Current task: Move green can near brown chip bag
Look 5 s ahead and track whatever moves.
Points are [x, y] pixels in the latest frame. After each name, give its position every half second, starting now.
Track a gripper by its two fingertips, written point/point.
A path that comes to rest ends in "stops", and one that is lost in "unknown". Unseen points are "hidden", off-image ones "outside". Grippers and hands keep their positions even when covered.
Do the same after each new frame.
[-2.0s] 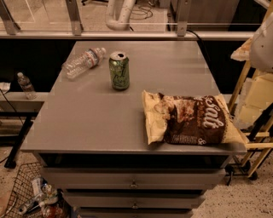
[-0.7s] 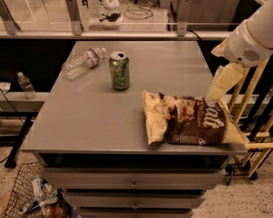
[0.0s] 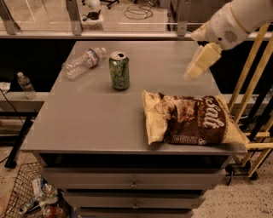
green can: [119, 71] [119, 71] [119, 71] [119, 71] [119, 71] [119, 71] [119, 71] [119, 71] [117, 71] [128, 68] [142, 65]
robot gripper: [186, 79]/[191, 36] [171, 73]/[184, 26] [153, 87]/[171, 41] [150, 89]/[168, 46] [141, 88]/[159, 47] [128, 85]/[147, 46] [117, 87]/[134, 50] [110, 84]/[124, 54] [105, 79]/[111, 64] [115, 73]/[120, 59] [129, 68]/[133, 55]

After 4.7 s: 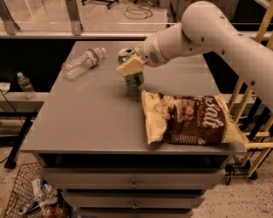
green can: [131, 68] [147, 64] [163, 60] [175, 69] [184, 75] [186, 78] [187, 81] [188, 84] [187, 86] [186, 86] [185, 86]
robot gripper: [118, 71]/[123, 57] [134, 66]/[138, 54] [150, 62]/[154, 50] [163, 68]/[166, 55] [171, 72]/[174, 60] [173, 76]/[176, 63] [174, 80]/[178, 67] [174, 84]/[179, 70] [173, 86]/[178, 72] [171, 85]/[177, 72] [169, 86]/[177, 71]

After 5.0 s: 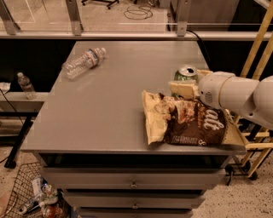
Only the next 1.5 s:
robot gripper: [169, 86]/[177, 71] [162, 93]/[187, 65] [154, 89]/[190, 54] [147, 79]/[188, 41]

